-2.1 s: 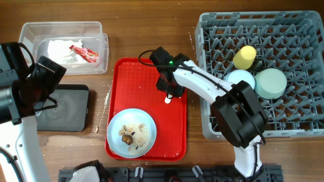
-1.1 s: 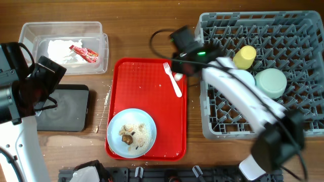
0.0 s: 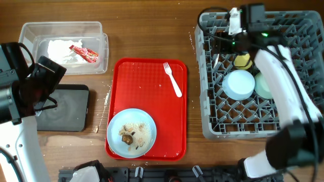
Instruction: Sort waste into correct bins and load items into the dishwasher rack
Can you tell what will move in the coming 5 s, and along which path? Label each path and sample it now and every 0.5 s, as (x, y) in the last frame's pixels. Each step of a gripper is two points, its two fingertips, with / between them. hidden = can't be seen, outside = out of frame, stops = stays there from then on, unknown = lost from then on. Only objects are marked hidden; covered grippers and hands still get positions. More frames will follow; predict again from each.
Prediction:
white plastic fork: (173, 79) (173, 79) (172, 79) (171, 80) (208, 51) (224, 45) (219, 54) stops
robot's left gripper: (41, 97)/(58, 69) (41, 96)/(58, 69) (41, 96)/(58, 69) (41, 96)/(58, 69) (41, 96)/(58, 69) (41, 97)/(58, 69) (41, 97)/(58, 69) (41, 97)/(58, 69) (74, 91)/(91, 67) (126, 106)/(148, 95) (127, 111)/(148, 101)
robot's right gripper: (208, 42)/(226, 43) (157, 76)/(174, 71) (166, 85)/(177, 82) (169, 79)/(169, 79) (207, 36)/(209, 36) (223, 41)/(230, 41) (230, 25)/(257, 33) (294, 35)/(313, 59) (293, 38)/(312, 62) stops

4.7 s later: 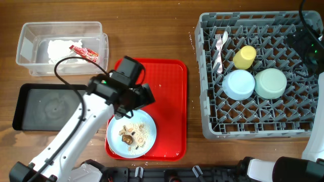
robot's left gripper: (128, 110)/(150, 99) (132, 114)/(148, 105) (139, 111)/(152, 103) (143, 112)/(158, 103) (145, 111)/(156, 103) (144, 111)/(154, 103) (140, 115)/(148, 106) (140, 119)/(147, 110) (140, 118)/(145, 112) (143, 114)/(143, 114) (142, 111)/(142, 111)

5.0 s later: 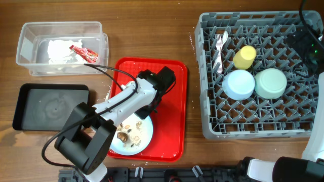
light blue plate: (128, 130) (126, 128) (116, 117) (102, 101) (87, 85) (64, 77) (55, 84) (47, 86) (47, 84) (48, 89) (51, 85)
rice and food scraps: (130, 134) (127, 132) (117, 123) (102, 108) (87, 93) (64, 89) (62, 102) (61, 113) stops
robot's left gripper: (142, 111)/(142, 111) (142, 109)/(142, 109) (138, 109)/(138, 109) (130, 101)/(130, 101) (108, 72)/(108, 72) (79, 59)/(79, 59) (54, 62)/(54, 62) (34, 66)/(34, 66) (30, 65)/(30, 65) (32, 68)/(32, 67) (31, 71)/(31, 71)

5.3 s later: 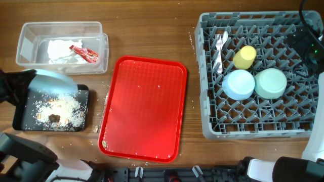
light blue plate: (52, 82) (75, 88) (98, 93) (122, 99) (145, 104) (145, 104) (145, 104) (186, 68) (228, 32) (223, 29) (217, 33)
robot's left gripper: (35, 71)/(35, 71) (63, 71)/(63, 71) (141, 81)/(141, 81) (152, 97)/(168, 91) (69, 89)/(86, 64) (51, 96)/(64, 68) stops
robot's right gripper: (293, 38)/(312, 62) (293, 38)/(312, 62) (293, 38)/(312, 62) (286, 35)/(299, 61) (179, 58)/(205, 59) (159, 74)/(174, 71) (158, 92)/(168, 89) (169, 85)/(169, 85) (255, 39)/(256, 39) (247, 38)/(247, 38) (247, 38)/(247, 38)

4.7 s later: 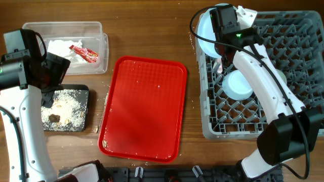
light blue plate: (217, 31) (218, 35) (218, 38) stops
robot's right gripper: (241, 40)/(241, 40) (242, 39)/(242, 40) (215, 46)/(229, 50) (202, 91)/(224, 93) (203, 87)/(223, 102) (213, 84)/(238, 96) (222, 86)/(244, 91) (223, 92)/(246, 90) (220, 95)/(245, 90) stops

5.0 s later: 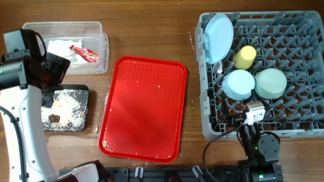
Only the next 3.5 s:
robot's left gripper: (51, 96)/(64, 68) (52, 103)/(65, 75) (82, 101)/(104, 89) (85, 98)/(108, 94) stops

